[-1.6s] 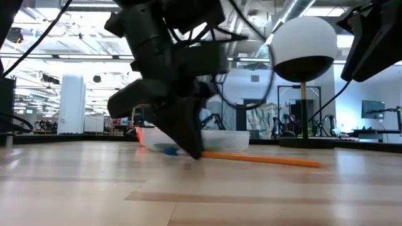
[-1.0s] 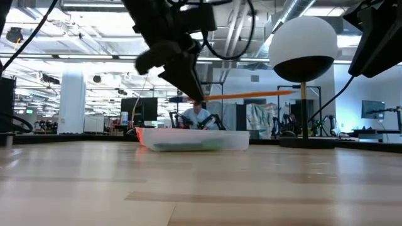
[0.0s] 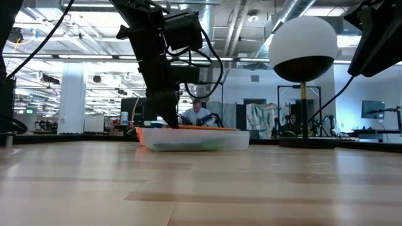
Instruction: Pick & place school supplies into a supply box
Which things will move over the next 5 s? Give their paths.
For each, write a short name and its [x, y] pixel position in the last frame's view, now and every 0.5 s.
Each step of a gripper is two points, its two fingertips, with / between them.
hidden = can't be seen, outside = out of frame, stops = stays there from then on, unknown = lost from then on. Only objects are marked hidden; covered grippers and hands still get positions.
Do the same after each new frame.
orange pencil with blue eraser: [195, 127] [191, 136] [189, 141] [189, 143] stops
robot's left gripper: [176, 128]/[176, 128] [169, 130]/[169, 131] [170, 129]/[169, 132] [174, 129]/[173, 132] [179, 130]/[178, 132] [177, 111]/[176, 113] [166, 79]/[164, 81] [161, 86]/[159, 88] stops
robot's right gripper: [364, 75]/[353, 74] [364, 75]/[353, 74] [361, 74]/[351, 73] [361, 74]/[351, 73] [361, 74]/[351, 73] [379, 89]/[365, 87] outside outside outside outside [397, 167]/[383, 161]

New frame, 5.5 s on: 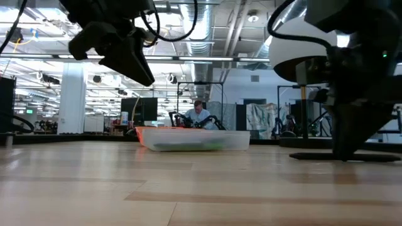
black pen: [345, 157] [298, 137] [238, 102] [212, 101] [204, 124] [202, 133] stops
robot's left gripper: [153, 82]/[151, 84] [141, 71]/[139, 73] [132, 68]/[131, 71] [126, 68]/[126, 72] [126, 68]/[126, 72] [125, 68]/[124, 72] [125, 68]/[125, 72] [132, 64]/[132, 69] [132, 72]/[133, 76] [129, 70]/[129, 74] [129, 70]/[129, 73]
robot's right gripper: [341, 159]/[340, 158] [302, 141]/[302, 141] [235, 101]/[235, 101] [210, 95]/[210, 95] [205, 98]/[205, 98] [212, 109]/[212, 109] [311, 110]/[311, 110] outside outside outside outside

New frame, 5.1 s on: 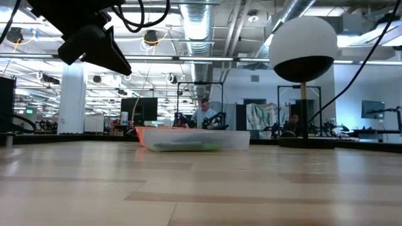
dark green pen: hidden hidden hidden hidden [398, 164] [355, 157] [303, 139] [264, 117] [222, 98] [206, 97] [192, 118]
robot's right gripper: outside outside outside outside outside [341, 159]/[341, 159] [312, 149]/[312, 149] [264, 119]/[264, 119] [222, 97]/[222, 97] [206, 93]/[206, 93] [195, 115]/[195, 115]

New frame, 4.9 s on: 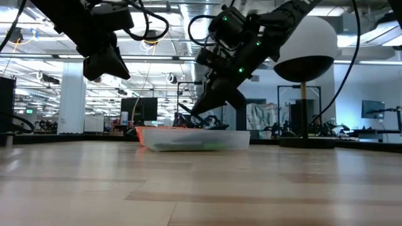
dark green pen: [192, 112] [192, 138] stops
robot's left gripper: [127, 73]/[128, 78] [125, 74]/[126, 79] [125, 60]/[126, 64] [111, 27]/[113, 32] [111, 18]/[113, 22] [120, 10]/[123, 12] outside outside outside outside [138, 4]/[137, 3]
robot's right gripper: [194, 114]/[194, 114] [196, 118]/[195, 115] [205, 55]/[201, 56] outside outside outside outside/[311, 1] outside/[312, 1] outside [289, 3]/[286, 5] [288, 13]/[285, 15]

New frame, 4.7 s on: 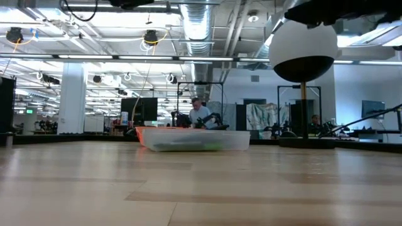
robot's left gripper: outside [131, 8]/[130, 6] [124, 33]/[122, 30] [113, 32]/[110, 29] [115, 40]/[113, 37] [143, 86]/[144, 85] [165, 116]/[167, 116] [163, 119]/[165, 120] [153, 126]/[154, 127] [147, 131]/[149, 131] [148, 141]/[149, 141]
robot's right gripper: [287, 12]/[284, 14] [286, 15]/[283, 18] [280, 17]/[276, 20] [289, 20]/[286, 23] [296, 20]/[293, 23] [246, 37]/[245, 40] [231, 77]/[230, 79] [231, 107]/[229, 107] [224, 110]/[219, 111] [221, 140]/[219, 140] [234, 153]/[234, 151]

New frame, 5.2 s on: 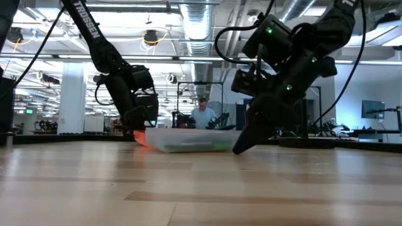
orange pencil with blue eraser: [196, 145] [203, 146] [210, 146] [215, 147] [219, 148] [225, 149] [232, 150] [239, 151] [239, 151] [238, 152] [227, 152]
black pen: [209, 134] [214, 134] [224, 134] [232, 135] [235, 136] [239, 138] [243, 139] [247, 140] [245, 140] [246, 140] [235, 140]
dark green pen: [199, 139] [205, 139] [212, 140] [215, 141] [216, 142] [219, 142] [223, 143] [227, 144] [226, 144] [227, 144] [216, 144]
translucent supply box with orange lid: [195, 139] [199, 140] [202, 140] [203, 140] [202, 139] [202, 138] [204, 137] [206, 136] [209, 127] [214, 119] [213, 117]
robot's left gripper: [145, 144]/[146, 144] [144, 147]/[144, 147] [141, 150]/[141, 149] [139, 152]/[138, 151] [138, 154]/[135, 152] [139, 158]/[135, 157] [136, 156]/[132, 156] [137, 146]/[132, 146] [147, 114]/[141, 114] [153, 95]/[147, 95] [166, 78]/[160, 78]
robot's right gripper: [236, 154]/[236, 152] [251, 159]/[251, 156] [275, 151]/[275, 147] [275, 153]/[274, 149] [275, 154]/[275, 149] [276, 154]/[275, 149] [274, 153]/[274, 148] [272, 152]/[271, 147] [271, 152]/[270, 147] [261, 147]/[261, 143] [255, 145]/[255, 142]

